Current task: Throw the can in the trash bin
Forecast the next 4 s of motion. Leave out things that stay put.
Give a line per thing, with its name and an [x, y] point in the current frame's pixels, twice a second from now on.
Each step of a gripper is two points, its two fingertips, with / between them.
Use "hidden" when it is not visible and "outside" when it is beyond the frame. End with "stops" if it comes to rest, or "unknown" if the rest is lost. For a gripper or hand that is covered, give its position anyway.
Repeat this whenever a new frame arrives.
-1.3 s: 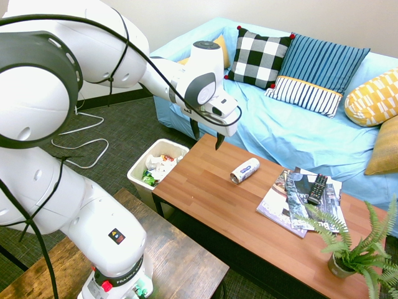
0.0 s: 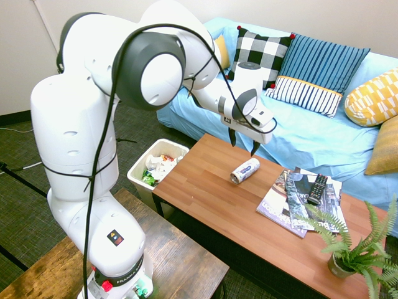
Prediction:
white and blue drink can: [245, 170] [245, 170] [245, 170] [245, 171] [246, 171] [247, 172] [217, 151] [184, 137] [158, 141]
gripper: [252, 154]/[236, 145] [252, 158]/[236, 150] [255, 169]/[241, 161] [254, 176]/[240, 169] [253, 178]/[239, 170] [252, 178]/[242, 172] [238, 154]/[231, 150] [182, 137]/[175, 135] [160, 146]/[153, 145]

